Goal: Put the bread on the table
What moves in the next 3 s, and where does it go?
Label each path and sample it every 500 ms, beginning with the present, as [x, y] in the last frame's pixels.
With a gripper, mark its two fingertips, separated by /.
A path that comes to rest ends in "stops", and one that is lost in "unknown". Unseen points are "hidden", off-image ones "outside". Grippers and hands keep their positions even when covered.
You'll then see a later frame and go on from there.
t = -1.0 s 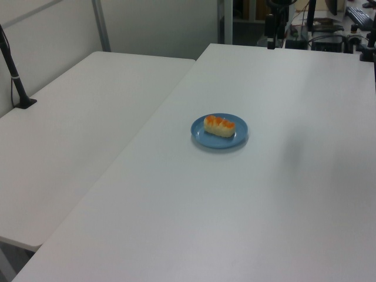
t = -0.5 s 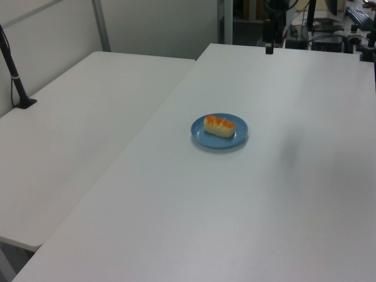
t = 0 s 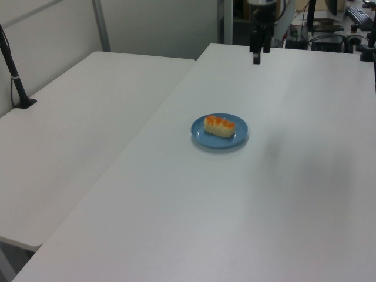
bread with orange top: [220, 126] [220, 126] [218, 128] [231, 109] [275, 105] [287, 130] [287, 137]
gripper: [265, 54]/[256, 65] [235, 93]/[224, 105] [224, 120]/[212, 134] [222, 114]/[217, 120] [279, 101]/[278, 108] [284, 128]/[283, 138] [280, 113]/[276, 129]

